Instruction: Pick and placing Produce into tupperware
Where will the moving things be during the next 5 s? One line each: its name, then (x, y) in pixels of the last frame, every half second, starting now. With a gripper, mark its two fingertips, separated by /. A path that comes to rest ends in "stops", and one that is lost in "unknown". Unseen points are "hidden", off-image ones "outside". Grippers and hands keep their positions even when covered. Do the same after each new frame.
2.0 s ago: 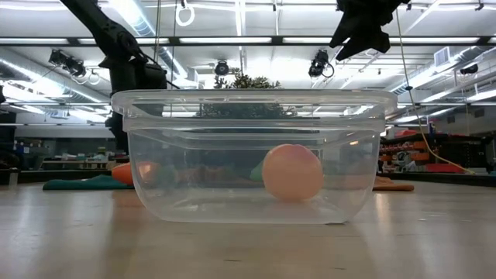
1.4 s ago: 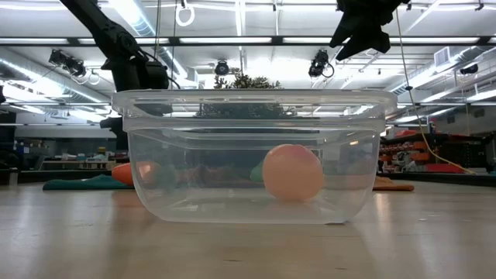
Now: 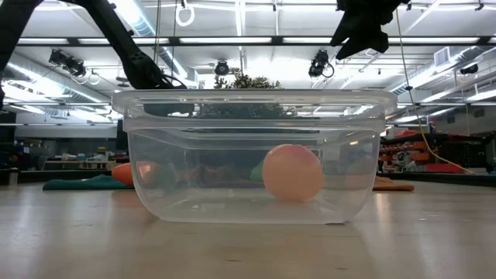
yellow lemon: hidden hidden hidden (219, 74) hidden hidden hidden (279, 0) (267, 31) (256, 61) (252, 117)
robot's left gripper: (168, 179)/(182, 176) (198, 148)/(209, 144) (210, 112)/(220, 105) (225, 71)/(233, 62) (242, 26)/(249, 9) outside outside (264, 12)/outside (238, 62)/(277, 37) (225, 84)/(273, 71) (221, 145)/(272, 141)
robot's right gripper: (332, 48)/(336, 57) (332, 48)/(336, 57) (332, 48)/(336, 57) (335, 50)/(339, 60) (354, 66)/(358, 73) (372, 72)/(373, 78) (380, 59)/(381, 69) (404, 44)/(404, 57) (418, 39)/(414, 53) (422, 39)/(417, 53) (422, 39)/(416, 53)

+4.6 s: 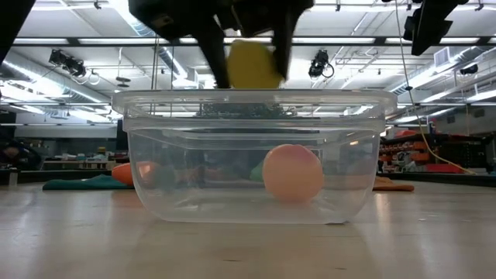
yellow lemon: (253, 67) (252, 129) (247, 169) (245, 177) (319, 176) (292, 178) (290, 177) (315, 178) (311, 178) (307, 178) (304, 177)
robot's left gripper: (225, 92)/(274, 81) (221, 149)/(272, 145) (217, 187)/(270, 186) (205, 187)/(287, 185) (232, 110)/(295, 98) (198, 35)/(234, 22) (203, 48)/(225, 39) (136, 80)/(148, 76) (102, 106)/(106, 101) (110, 118)/(107, 115) (152, 111)/(147, 108)
robot's right gripper: (422, 39)/(416, 53) (422, 39)/(416, 53) (422, 39)/(416, 53) (422, 39)/(416, 53) (422, 39)/(416, 53) (422, 39)/(416, 53) (422, 39)/(417, 53) (414, 39)/(411, 53) (393, 29)/(394, 45) (381, 43)/(386, 57) (380, 44)/(385, 58)

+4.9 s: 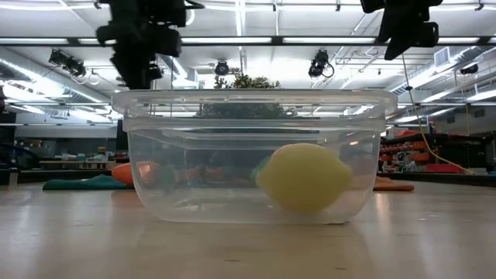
orange toy carrot: (143, 174) (143, 174) (143, 174) (143, 174) (143, 174) (143, 174) (145, 174) (147, 165) (159, 129) (178, 81) (187, 49)
robot's left gripper: (146, 107)/(142, 104) (148, 135)/(138, 133) (161, 137)/(155, 135) (143, 163)/(132, 162) (142, 176)/(125, 178) (147, 175)/(132, 178) (143, 176)/(134, 177) (138, 172)/(129, 173) (150, 134)/(144, 131) (172, 87)/(168, 77) (184, 56)/(180, 39)

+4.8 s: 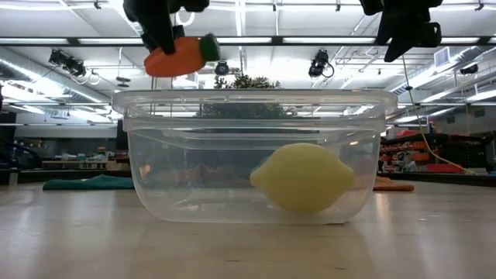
orange toy carrot: (181, 57) (196, 36) (251, 36) (286, 32) (265, 71) (245, 110) (237, 141) (241, 158) (246, 166) (254, 172) (262, 177)
robot's left gripper: (176, 69)/(171, 55) (189, 49)/(191, 31) (240, 52)/(255, 25) (270, 48)/(292, 18) (242, 80)/(264, 65) (216, 123)/(241, 116) (218, 139)/(246, 134) (224, 158)/(255, 155) (228, 173)/(260, 170) (232, 168)/(277, 162) (230, 145)/(280, 134)
robot's right gripper: (379, 47)/(385, 60) (401, 50)/(406, 62) (488, 44)/(481, 57) outside outside outside outside outside outside stops

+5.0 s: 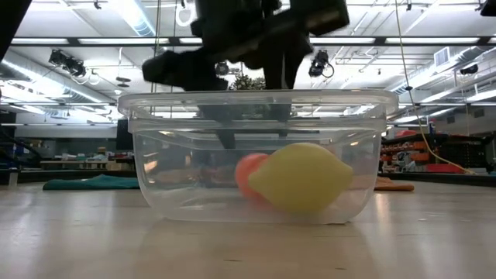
orange toy carrot: (262, 177) (226, 177) (232, 177) (238, 177) stops
robot's left gripper: (230, 145)/(280, 134) (232, 59)/(259, 46) (224, 75)/(242, 65) (163, 110)/(176, 105) (176, 110)/(185, 101) (170, 114)/(177, 106) stops
robot's right gripper: outside outside outside/(494, 33) (482, 18)/(483, 34) (423, 34)/(431, 46) (377, 53)/(388, 61) (350, 85)/(358, 91) (329, 125)/(337, 132) (337, 136)/(342, 142) (338, 138)/(344, 143) (333, 136)/(343, 143)

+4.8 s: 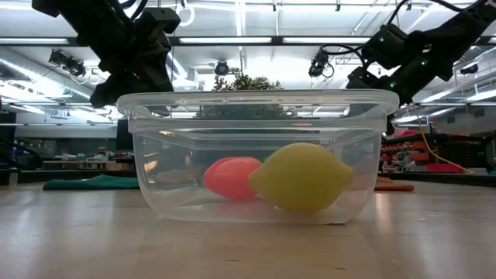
robot's right gripper: (336, 137)/(342, 142) (324, 149)/(342, 157) (305, 166)/(321, 163) (300, 163)/(319, 161) (295, 162)/(312, 161) (294, 168)/(309, 167) (293, 180)/(307, 179) (292, 175)/(307, 174) stops

